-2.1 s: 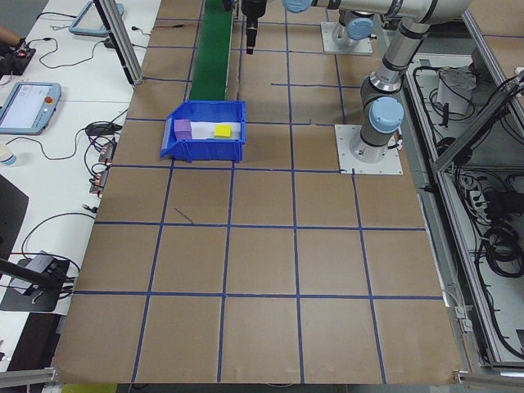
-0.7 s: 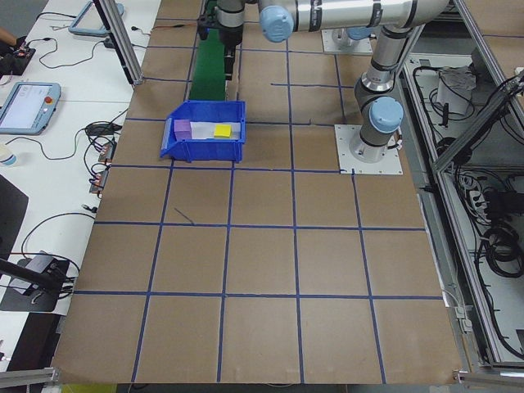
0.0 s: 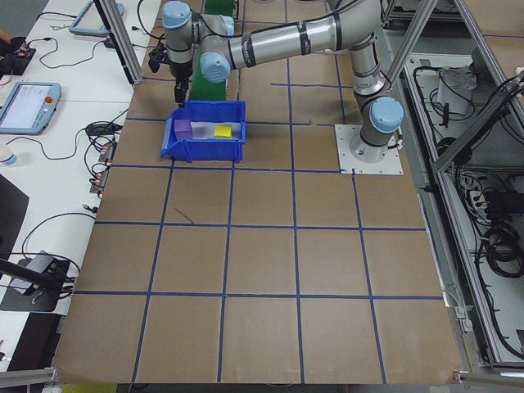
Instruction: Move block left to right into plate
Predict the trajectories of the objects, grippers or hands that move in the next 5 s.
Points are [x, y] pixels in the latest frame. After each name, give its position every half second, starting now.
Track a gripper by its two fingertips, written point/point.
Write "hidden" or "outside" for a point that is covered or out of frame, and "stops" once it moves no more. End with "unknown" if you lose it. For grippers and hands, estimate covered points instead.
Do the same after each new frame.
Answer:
purple block: [183, 130] [183, 130] [183, 130] [182, 124] [182, 117] [181, 110] [190, 76] [199, 75] [208, 78] [211, 76] [211, 72]
robot's left gripper: [177, 109]/[181, 92] [162, 127]/[166, 109] [169, 136]/[172, 119] [181, 140]/[182, 127] [183, 137]/[184, 130] [179, 115]/[181, 107] [187, 82]/[190, 74] [202, 79]/[206, 72] [208, 89]/[215, 74] [205, 70]/[211, 55] [204, 69]/[210, 53]

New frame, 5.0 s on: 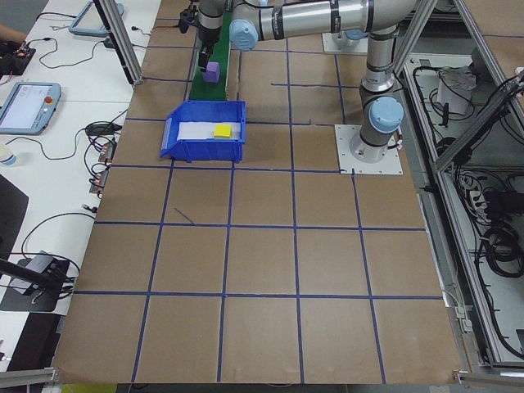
purple block: [211, 72] hidden hidden hidden [214, 51] [214, 48] [214, 42] hidden hidden hidden hidden
yellow block: [223, 133] [223, 133] [223, 133] [223, 133] [223, 133] [220, 129] [215, 123] [213, 111] [211, 98] [209, 86] [209, 79]
robot's left gripper: [204, 69]/[210, 52] [214, 105]/[220, 89] [219, 128]/[225, 111] [218, 133]/[223, 116] [220, 139]/[225, 123] [223, 141]/[226, 132] [217, 133]/[219, 124] [203, 96]/[205, 87] [206, 75]/[209, 67] [208, 86]/[213, 72] [204, 72]/[208, 58]
robot's right gripper: outside outside outside [221, 4]/outside [217, 9]/[219, 4] stops

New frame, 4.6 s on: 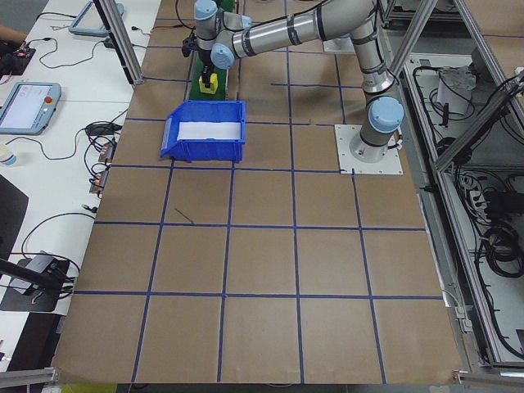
yellow block: [209, 84] [209, 78] [209, 73] [210, 68] [211, 63] [211, 58] [212, 53] [213, 48] [213, 44] [214, 39] [214, 35]
robot's left gripper: [208, 87]/[213, 73] [205, 66]/[209, 52] [230, 42]/[232, 25] [248, 47]/[249, 30] [246, 50]/[249, 34] stops
robot's right gripper: [217, 7]/[219, 3] [216, 6]/[219, 3] [215, 6]/[218, 3] [215, 6]/[219, 3] [214, 7]/[218, 4] [212, 11]/[216, 9] [219, 13]/[220, 12] outside outside outside outside

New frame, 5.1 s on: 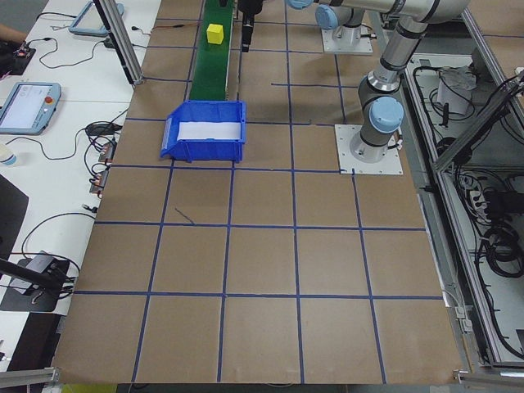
yellow block: [215, 34] [215, 30] [216, 26] [217, 22] [217, 18] [218, 15] [219, 12] hidden hidden hidden hidden
robot's right gripper: outside outside outside outside [208, 0]/outside [208, 6]/[216, 5] [209, 11]/[215, 9] [216, 15]/[218, 14] [228, 3]/[229, 2] outside outside

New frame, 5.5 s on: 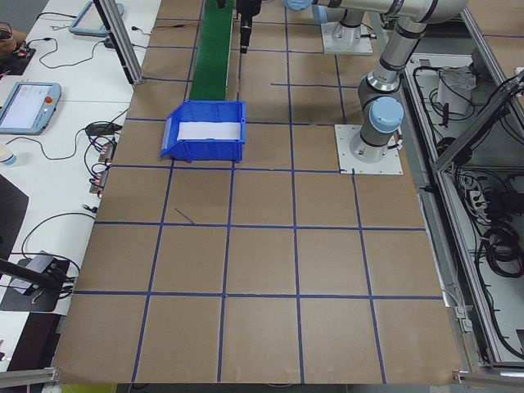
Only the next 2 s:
robot's right gripper: outside outside outside outside [254, 3]/outside

